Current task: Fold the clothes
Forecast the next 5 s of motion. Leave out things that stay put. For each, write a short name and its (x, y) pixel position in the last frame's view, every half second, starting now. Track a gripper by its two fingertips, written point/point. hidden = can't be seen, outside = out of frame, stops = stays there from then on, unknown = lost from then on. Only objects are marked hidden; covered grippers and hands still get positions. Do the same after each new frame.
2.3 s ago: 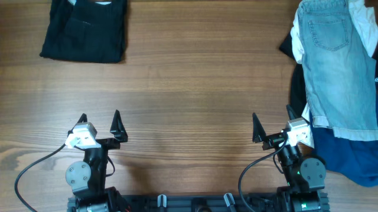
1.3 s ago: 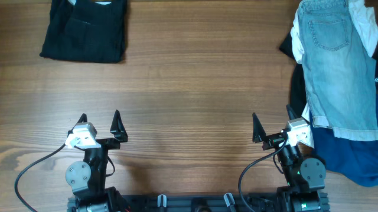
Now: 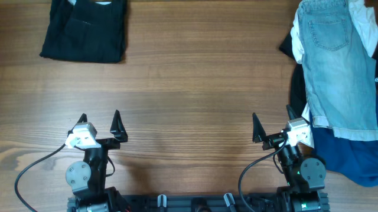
light blue denim shorts: (339, 72) (339, 72) (339, 72) (339, 72) (339, 72) (339, 72) (339, 72) (339, 72) (330, 72) (285, 75) (236, 87)
robot's left gripper: (86, 114)/(116, 111) (86, 114)/(116, 111) (86, 114)/(116, 111) (86, 114)/(116, 111) (90, 114)/(119, 111) (89, 105)/(116, 99) (84, 84)/(109, 71) (87, 85)/(111, 72) (87, 86)/(111, 73) (89, 83)/(108, 72) (81, 85)/(103, 71)
robot's right gripper: (255, 114)/(286, 105) (255, 114)/(286, 105) (255, 114)/(286, 105) (255, 114)/(286, 105) (255, 113)/(287, 104) (255, 100)/(287, 91) (245, 57)/(274, 50) (310, 57)/(334, 62) (315, 65)/(318, 65) (259, 42)/(259, 42) (156, 104)/(166, 93)

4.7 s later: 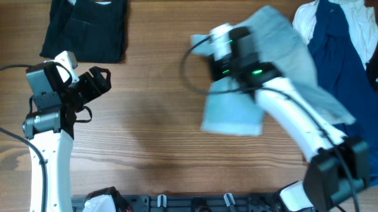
light blue denim shorts: (267, 75) (215, 95) (215, 95) (215, 95) (191, 99) (157, 104) (148, 105) (148, 105) (150, 105) (152, 105) (154, 102)
robot's left gripper: (88, 83)/(108, 72) (81, 85)/(104, 71) (130, 76)/(154, 73) (138, 63)/(161, 63) (149, 67)/(149, 67) (77, 85)/(84, 82) (75, 94)/(97, 84) (75, 93)/(98, 83) (74, 93)/(99, 82) (74, 91)/(99, 79) (73, 91)/(100, 79)
robot's right gripper: (203, 61)/(203, 61) (156, 102)/(177, 83) (237, 55)/(267, 52) (239, 59)/(269, 57) (239, 59)/(268, 57) (232, 63)/(258, 62) (229, 82)/(241, 83) (234, 86)/(235, 86) (199, 117)/(222, 111) (227, 83)/(243, 82) (230, 68)/(244, 67)

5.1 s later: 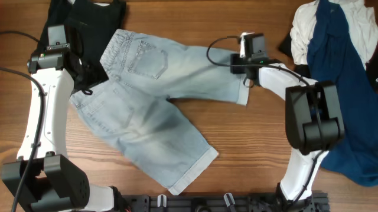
light blue denim shorts: (155, 101) (184, 92) (184, 92) (184, 92) (183, 92) (192, 91) (209, 90) stops
robot's left gripper: (73, 90)/(100, 78) (79, 81)/(106, 67) (77, 83)/(106, 70) (77, 83)/(106, 71) (77, 83)/(106, 71) (77, 83)/(106, 72) (79, 94)/(108, 82) (105, 110)/(126, 98) (123, 113)/(135, 100) (123, 106)/(133, 96) (125, 105)/(129, 101)
robot's right gripper: (233, 61)/(247, 60) (257, 42)/(282, 45) (244, 68)/(271, 69) (230, 133)/(251, 131) (230, 146)/(242, 147) (242, 141)/(242, 141) (278, 111)/(284, 115) (273, 110)/(296, 127) (276, 137)/(293, 158) (259, 154)/(272, 171) (252, 155)/(254, 157)

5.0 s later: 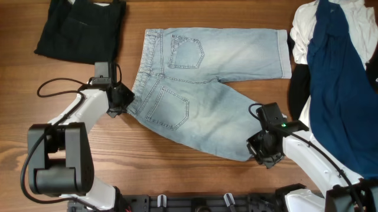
light blue denim shorts: (209, 89) (202, 89) (196, 87) (192, 83) (190, 75) (189, 76) (187, 77) (189, 77) (176, 78) (173, 77) (190, 71)
robot's left gripper: (125, 105)/(129, 101) (122, 107)/(122, 107) (106, 100)/(106, 100) (114, 61)/(114, 60) (121, 80)/(142, 69) (135, 87)/(146, 84) (106, 100)/(130, 89) (124, 94)/(134, 90) (112, 90)/(113, 89) (116, 72)/(117, 72) (206, 52)/(207, 51)
robot's right gripper: (252, 155)/(254, 157) (255, 136)/(256, 137) (272, 91)/(272, 92) (257, 53)/(258, 54) (246, 55)/(252, 56) (242, 27)/(244, 27) (236, 37)/(257, 40) (235, 41)/(258, 43) (243, 49)/(244, 49) (224, 78)/(224, 78) (223, 78)/(223, 78)

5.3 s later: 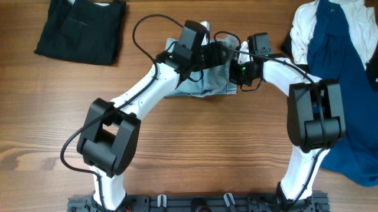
light blue denim shorts: (200, 68) (201, 69) (195, 66) (175, 59) (168, 55) (166, 53) (158, 52) (110, 24) (73, 20) (76, 25) (78, 27)
robot's left gripper: (214, 55)/(228, 52) (187, 74)/(211, 70) (160, 74)/(184, 81) (178, 42)/(202, 59) (189, 73)/(208, 91) (179, 62)/(197, 80) (183, 69)/(184, 70) (129, 12)/(131, 13) outside (91, 21)/(119, 26) (72, 7)/(100, 3)
robot's right gripper: (223, 77)/(223, 77) (249, 49)/(262, 57) (244, 60)/(260, 67) (244, 62)/(260, 69) (244, 62)/(261, 69) (244, 61)/(262, 68) (245, 62)/(262, 69) (245, 62)/(262, 69) (244, 64)/(262, 71) (245, 64)/(262, 71) (247, 64)/(266, 70)

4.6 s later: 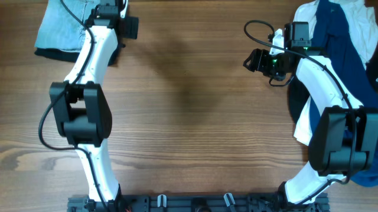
robot's left gripper: (102, 20)/(130, 26) (90, 21)/(115, 19) outside outside outside outside outside (65, 39)/(104, 40) (88, 103)/(122, 105) (86, 104)/(122, 107) (96, 111)/(128, 113)
robot's right gripper: (245, 64)/(262, 70) (247, 65)/(266, 70) (275, 14)/(309, 15) (296, 17)/(338, 16) (268, 104)/(300, 101) (265, 109)/(295, 106) stops

